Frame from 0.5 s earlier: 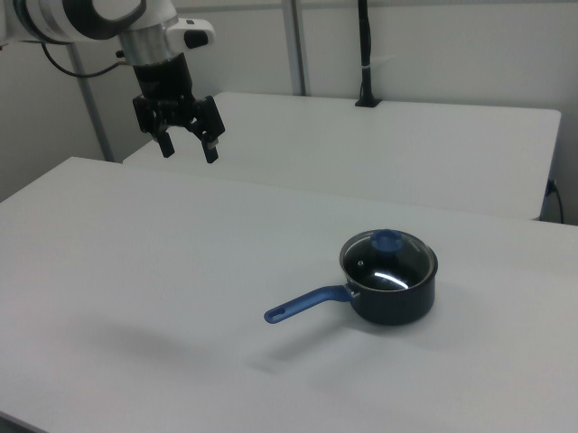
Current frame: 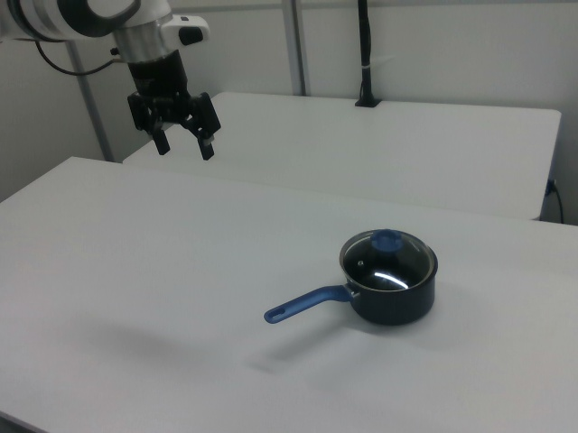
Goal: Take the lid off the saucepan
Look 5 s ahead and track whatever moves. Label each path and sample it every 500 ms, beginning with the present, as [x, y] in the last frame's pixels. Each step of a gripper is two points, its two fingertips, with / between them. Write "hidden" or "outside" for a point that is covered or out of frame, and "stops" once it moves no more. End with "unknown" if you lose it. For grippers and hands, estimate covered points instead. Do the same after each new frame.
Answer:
glass lid with blue knob: [387, 259] [387, 259] [387, 259] [387, 259] [387, 259] [382, 258] [329, 248] [276, 239] [227, 234] [224, 297] [223, 316]
gripper: [206, 157]/[166, 152] [205, 157]/[165, 153] [219, 168]/[176, 165] [293, 198]/[254, 190] [366, 238]/[350, 210] [388, 253]/[377, 221] [391, 256]/[381, 233] [380, 236]/[367, 217] [236, 224]/[215, 216] [225, 301]/[203, 296] [236, 289]/[206, 281]

